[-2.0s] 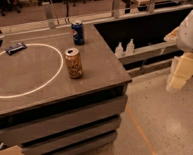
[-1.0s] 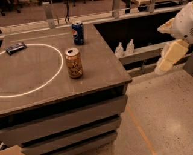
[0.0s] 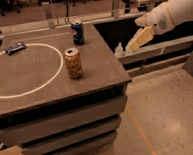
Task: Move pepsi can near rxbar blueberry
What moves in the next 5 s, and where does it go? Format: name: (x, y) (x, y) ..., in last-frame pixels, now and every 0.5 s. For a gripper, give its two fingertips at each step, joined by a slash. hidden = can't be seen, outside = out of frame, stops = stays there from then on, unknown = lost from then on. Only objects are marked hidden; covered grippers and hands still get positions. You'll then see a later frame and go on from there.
robot gripper with yellow fingers: (127, 51)/(135, 21) (121, 53)/(133, 26) (114, 55)/(130, 30) (103, 48)/(123, 27) (95, 41)/(116, 21) (87, 41)/(106, 21) (82, 40)/(99, 22) (79, 39)/(95, 22) (75, 38)/(88, 23) (73, 36)/(82, 24) (73, 34)/(80, 23)

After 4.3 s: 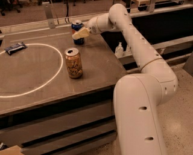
blue Pepsi can: (78, 33) (77, 31) (76, 28) (74, 24) (63, 17) (48, 17) (40, 19) (34, 22) (30, 24) (28, 26) (27, 29)
robot gripper with yellow fingers: (74, 37)/(83, 24) (73, 35)/(81, 23) (72, 32)/(79, 22) (70, 28)/(75, 18) (58, 22)/(65, 11) (43, 22)/(49, 11) (34, 23)/(41, 13) (29, 25)/(35, 16) (24, 28)/(31, 18) (23, 30)/(30, 20) (22, 33)/(29, 23)

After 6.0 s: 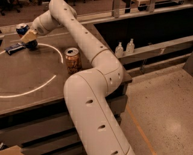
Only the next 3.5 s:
robot gripper with yellow fingers: (22, 40)/(29, 30) (20, 43)/(28, 32) (20, 43)/(28, 32) (21, 44)/(29, 30) (22, 44)/(30, 28) (26, 43)/(36, 27) (32, 39)/(45, 23) (42, 35)/(55, 20)

